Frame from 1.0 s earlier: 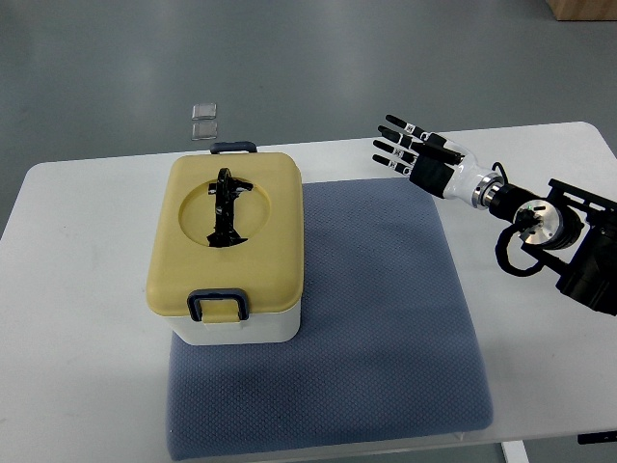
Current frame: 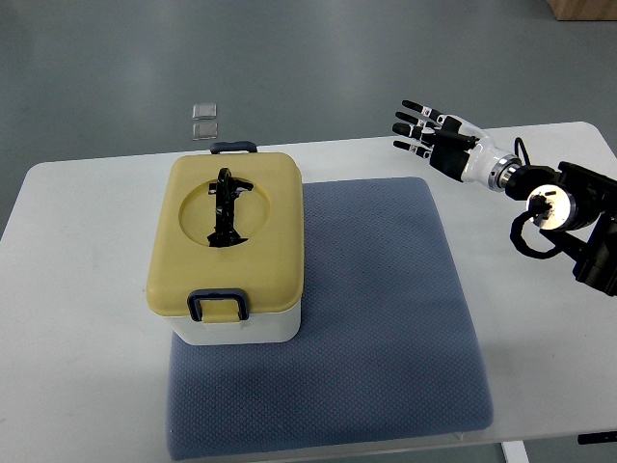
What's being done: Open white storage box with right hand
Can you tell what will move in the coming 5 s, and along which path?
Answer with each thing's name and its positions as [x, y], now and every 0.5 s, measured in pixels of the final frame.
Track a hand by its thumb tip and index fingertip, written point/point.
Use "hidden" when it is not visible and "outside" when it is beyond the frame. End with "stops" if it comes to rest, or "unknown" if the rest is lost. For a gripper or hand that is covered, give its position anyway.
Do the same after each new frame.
yellow lid with black handle: [227, 231] [227, 231] [227, 231] [227, 231] [227, 231] [227, 231] [227, 231] [229, 231] [235, 231] [232, 219] [273, 152]
white and black robot hand: [443, 120]/[404, 103] [382, 134]/[327, 101] [322, 148]/[250, 99] [280, 170]/[195, 121] [264, 203]/[170, 181] [261, 209]/[167, 197] [267, 206]/[179, 193] [269, 205]/[196, 195] [258, 195]/[223, 196] [242, 177]/[213, 185] [274, 100]/[241, 104]

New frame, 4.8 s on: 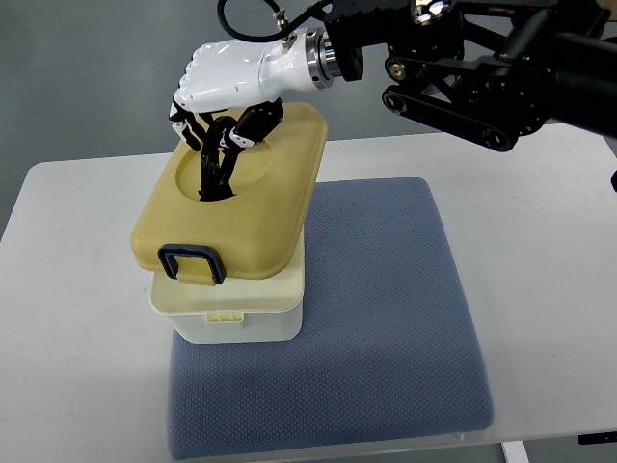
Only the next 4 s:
yellow lid with black handle: [231, 191] [334, 94] [454, 114] [413, 176] [386, 223] [382, 238] stops
white and black robot hand: [227, 142]/[197, 149] [344, 38]/[307, 38] [486, 73]/[459, 67] [438, 143]/[412, 132] [399, 199]/[359, 169] [392, 213]/[328, 159] [417, 163]/[360, 120] [445, 86]/[405, 69] [452, 121]/[415, 105]

